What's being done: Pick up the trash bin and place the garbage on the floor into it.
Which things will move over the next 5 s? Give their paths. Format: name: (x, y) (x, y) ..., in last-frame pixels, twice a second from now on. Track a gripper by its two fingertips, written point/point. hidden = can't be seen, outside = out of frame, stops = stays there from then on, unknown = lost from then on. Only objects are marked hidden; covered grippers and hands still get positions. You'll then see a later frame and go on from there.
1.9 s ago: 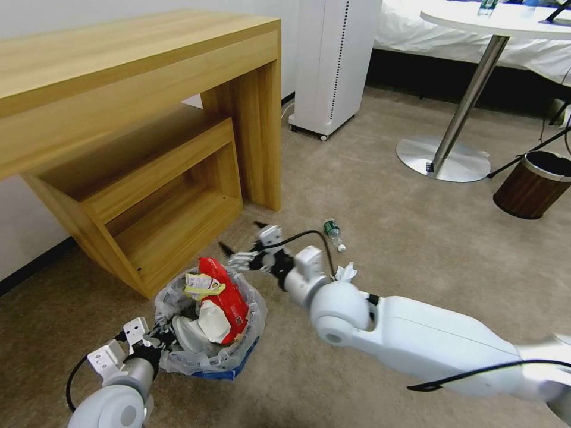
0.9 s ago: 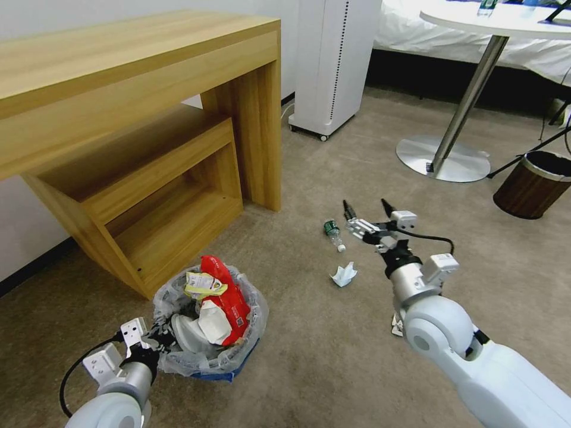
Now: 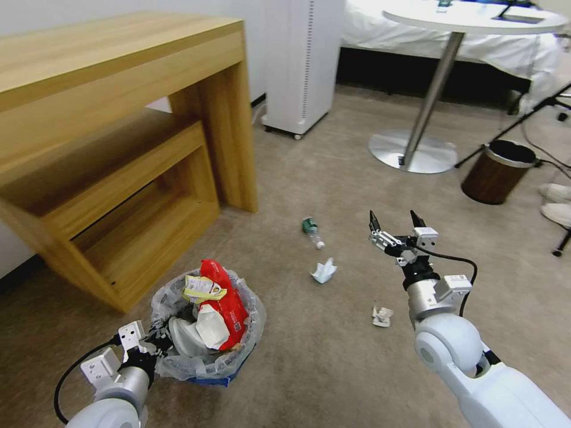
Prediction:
crumpled printed paper: (382, 317) (371, 312) (370, 315) (377, 342) (381, 353) stops
pale blue crumpled tissue: (324, 271) (313, 270) (310, 273) (313, 294) (314, 303) stops
plastic bottle with green label: (312, 232) (301, 232) (298, 234) (299, 250) (301, 257) stops
robot's right gripper: (413, 212)/(373, 212) (411, 219)/(371, 220) (413, 224)/(373, 225) (413, 225)/(373, 226) (408, 230)/(368, 230) (383, 280)/(350, 273) (394, 323)/(359, 316) (426, 375)/(391, 377) (415, 362)/(385, 368) (401, 348)/(375, 355) (398, 354)/(373, 361)

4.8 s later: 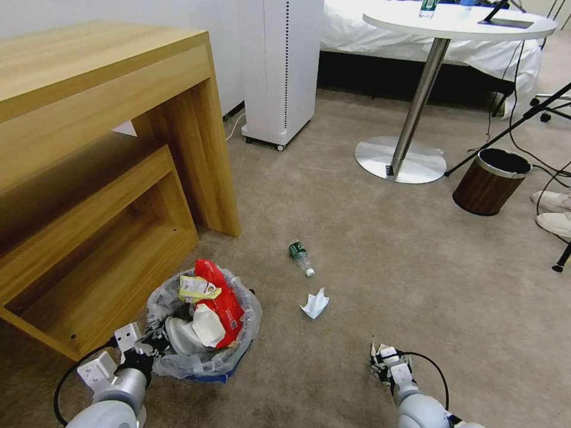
crumpled printed paper: (382, 356) (383, 355) (383, 357) (369, 340) (338, 299) (270, 240) (230, 251) (213, 257) (209, 269) (206, 282) (202, 291)
robot's right gripper: (396, 351)/(372, 358) (395, 355)/(373, 361) (388, 359)/(379, 361) (382, 360)/(382, 360) (339, 297)/(339, 297) (275, 231)/(275, 231) (238, 248)/(238, 249) (218, 257)/(218, 257) (219, 269)/(219, 269) (215, 282)/(214, 282) (206, 284)/(206, 285)

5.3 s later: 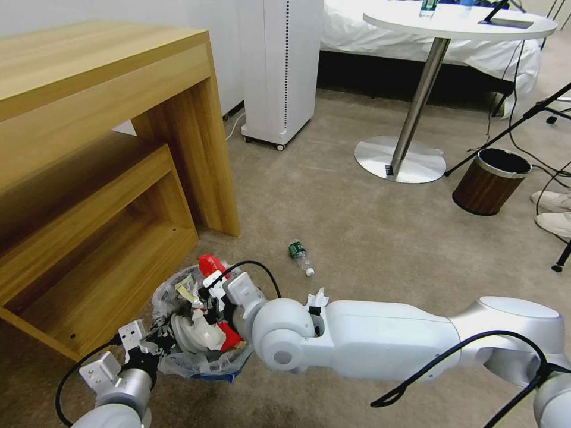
blue trash bin with plastic liner: (207, 323) (206, 328) stops
crumpled printed paper: (198, 300) (198, 311) (197, 313) (196, 316) (195, 318) (191, 320) (189, 320) stops
robot's right gripper: (204, 297)/(203, 297) (208, 299)/(208, 299) (207, 304)/(207, 305) (220, 300)/(200, 317) (233, 290)/(199, 319) (237, 289)/(203, 318) (228, 262)/(191, 289) (265, 226)/(226, 239) (352, 279)/(318, 274) (357, 296)/(326, 293) (327, 295)/(299, 293)

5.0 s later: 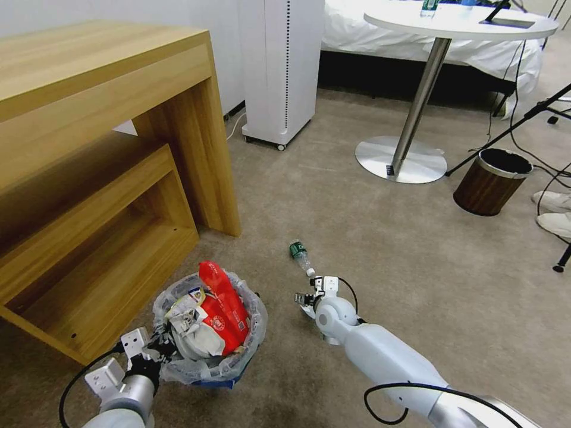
crumpled printed paper: (186, 319) (188, 320) (188, 322) (189, 322) (189, 322) (188, 320) (185, 332) (183, 336) (183, 337) (182, 335) (179, 328)
pale blue crumpled tissue: (315, 304) (315, 304) (311, 300) (298, 277) (285, 254) (226, 288) (212, 312) (214, 316) (215, 317) (217, 318) (214, 313)
robot's right gripper: (327, 295)/(299, 293) (331, 305)/(305, 303) (323, 308)/(307, 308) (315, 303)/(315, 303) (299, 261)/(299, 261) (224, 292)/(224, 292) (226, 318)/(226, 318) (230, 317)/(219, 324) (240, 308)/(212, 325) (231, 278)/(192, 303) (376, 162)/(338, 163)

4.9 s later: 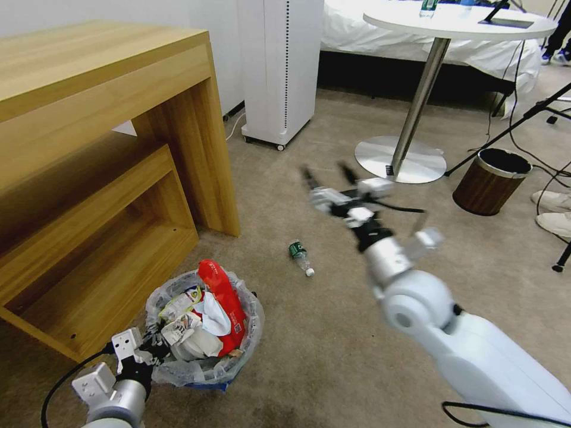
blue trash bin with plastic liner: (205, 331) (207, 326) (209, 321) (207, 325) (200, 341) (196, 351) (196, 352) (191, 349) stops
crumpled printed paper: (178, 329) (181, 324) (183, 318) (183, 319) (178, 330) (175, 337) (175, 339) (169, 337) stops
pale blue crumpled tissue: (214, 314) (215, 310) (216, 306) (215, 309) (211, 324) (208, 333) (208, 335) (203, 332) stops
plastic bottle with green label: (302, 258) (302, 258) (302, 258) (292, 258) (270, 258) (263, 258) stops
robot's left gripper: (163, 324)/(164, 324) (165, 317)/(165, 317) (172, 308)/(173, 308) (169, 314)/(170, 314) (163, 321)/(163, 321) (160, 329)/(160, 329) (158, 331)/(159, 331) (153, 328)/(153, 328) stops
robot's right gripper: (349, 162)/(312, 165) (428, 186)/(386, 185) (447, 201)/(403, 199) (446, 213)/(402, 211) (443, 213)/(399, 212) (442, 212)/(398, 211) (446, 212)/(400, 210) (449, 214)/(403, 213) stops

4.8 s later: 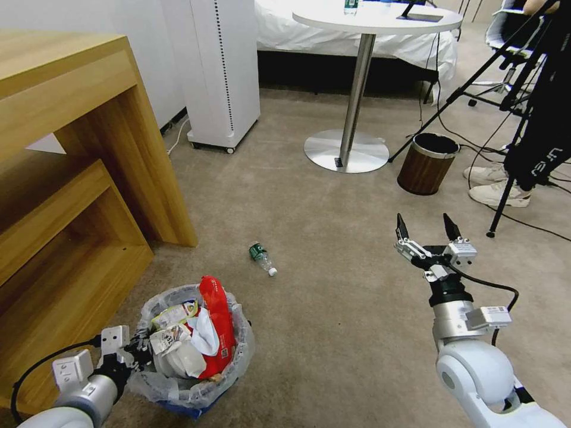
blue trash bin with plastic liner: (193, 350) (192, 350) (191, 349) (191, 348) (192, 347) (193, 346) (194, 346) (195, 347) (195, 343) (199, 343) (201, 340)
plastic bottle with green label: (262, 259) (268, 258) (271, 258) (270, 278) (269, 303) (268, 323) stops
robot's right gripper: (448, 216)/(401, 215) (443, 217)/(397, 217) (441, 218)/(396, 218) (437, 219)/(392, 220) (435, 220)/(391, 221) (410, 230)/(369, 230) (338, 289)/(307, 287) (301, 314)/(272, 322) (292, 324)/(266, 336) (293, 325)/(272, 334) (285, 326)/(270, 334)

